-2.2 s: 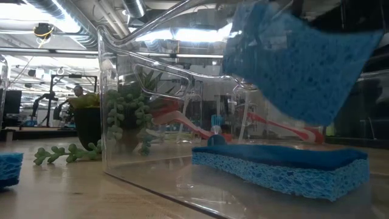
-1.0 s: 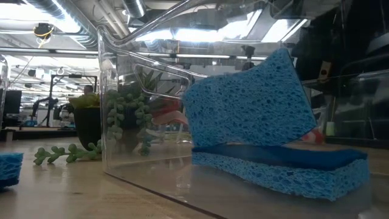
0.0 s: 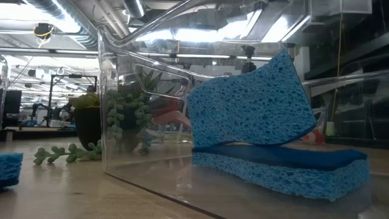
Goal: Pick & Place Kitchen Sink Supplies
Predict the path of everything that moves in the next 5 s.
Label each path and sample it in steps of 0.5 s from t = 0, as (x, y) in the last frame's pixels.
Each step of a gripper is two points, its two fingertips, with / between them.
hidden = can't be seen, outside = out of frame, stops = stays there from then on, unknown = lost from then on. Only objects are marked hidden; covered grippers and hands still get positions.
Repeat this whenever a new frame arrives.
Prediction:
blue sponge: hidden hidden hidden hidden hidden hidden hidden (298, 32) (258, 7) hidden hidden
robot's right gripper: outside outside outside outside outside outside (386, 78)/(386, 78) outside outside outside outside

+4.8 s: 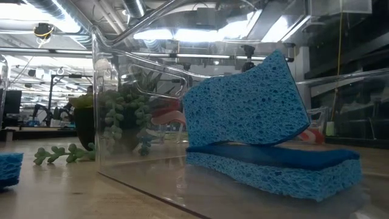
blue sponge: (246, 106) (246, 106) (246, 106) (227, 135) (205, 155) (199, 156) stops
blue sponge: hidden (274, 9) (270, 37) (251, 44) (197, 95) (176, 120) stops
robot's right gripper: outside outside outside outside outside outside outside outside outside outside outside/(257, 2)

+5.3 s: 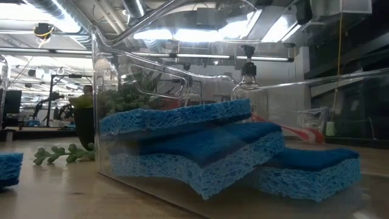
robot's left gripper: outside outside outside outside outside outside outside outside outside (146, 7)/(146, 6) (159, 2)/(158, 2)
robot's right gripper: outside/(254, 0) (239, 2)/(246, 14) (233, 5)/(240, 16) (229, 2)/(236, 14) (229, 3)/(236, 15) (228, 1)/(234, 14) outside outside outside outside/(319, 8) (329, 0)/(319, 13)

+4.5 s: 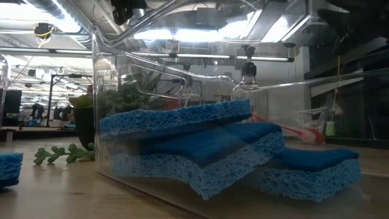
robot's left gripper: (146, 7)/(146, 6) (159, 2)/(158, 2) (168, 3)/(168, 2) (170, 9)/(170, 8) (170, 16)/(170, 16) (176, 44)/(178, 39) (171, 67)/(173, 64) (175, 80)/(177, 79) (182, 83)/(187, 82) (186, 84)/(193, 82) (188, 85)/(193, 84)
robot's right gripper: outside/(319, 8) (329, 0)/(319, 13) (334, 0)/(322, 13) outside outside (332, 20)/(320, 31) (324, 28)/(315, 37) (317, 35)/(311, 43) stops

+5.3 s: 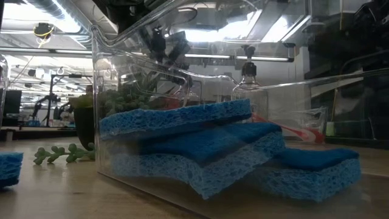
clear soap dispenser: (185, 101) (174, 66) (137, 61) (132, 81) (149, 97) hidden hidden hidden hidden hidden hidden
robot's left gripper: (187, 86)/(191, 85) (183, 47)/(187, 44) (139, 34)/(144, 32) (137, 59)/(142, 58) (154, 77)/(160, 77) (155, 83)/(161, 84) (151, 83)/(160, 83) (152, 70)/(159, 68) (147, 48)/(153, 45) outside outside
robot's right gripper: (317, 37)/(311, 45) (317, 38)/(311, 46) (317, 40)/(311, 48) (312, 45)/(309, 52) stops

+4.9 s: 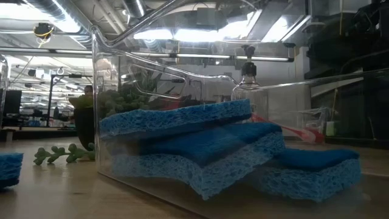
small clear container: (2, 97) (2, 97) (2, 97) (2, 97) (2, 97) (2, 97) (2, 97) (2, 97) (5, 94) (8, 88) (12, 82)
robot's left gripper: outside outside outside outside outside outside outside outside outside outside (18, 6)/outside

